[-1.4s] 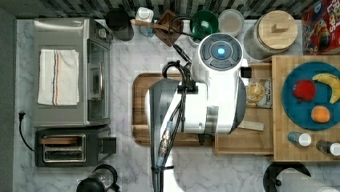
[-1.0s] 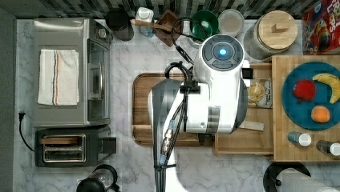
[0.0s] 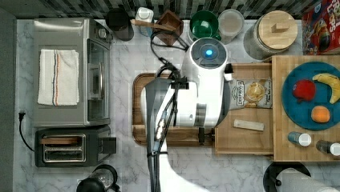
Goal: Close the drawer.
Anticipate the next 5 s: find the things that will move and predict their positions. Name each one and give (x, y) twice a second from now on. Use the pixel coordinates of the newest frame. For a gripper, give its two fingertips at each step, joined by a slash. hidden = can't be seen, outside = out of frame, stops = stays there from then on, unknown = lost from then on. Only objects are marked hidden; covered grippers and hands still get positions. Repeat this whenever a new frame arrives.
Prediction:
wooden drawer with black handle: (244, 109) (244, 109) (244, 109) (245, 109) (249, 109) (254, 109) (260, 109) (277, 109) (295, 109) (302, 109) (302, 109)
bag of potato chips: (250, 94) (250, 94) (250, 94) (250, 94) (254, 94) (258, 94) (265, 94) hidden hidden hidden hidden
pale rectangular bar: (249, 125) (249, 125) (249, 125) (249, 125) (253, 125) (257, 125) (263, 125) hidden hidden hidden hidden
gripper: (200, 98)/(178, 85) (183, 113)/(166, 107) (175, 119)/(170, 118) (183, 108)/(179, 108) (196, 101)/(192, 102) (208, 103)/(204, 103) (216, 104)/(212, 105) (233, 104)/(229, 105) (253, 103)/(249, 104) (259, 101)/(255, 102) (259, 101)/(254, 102)

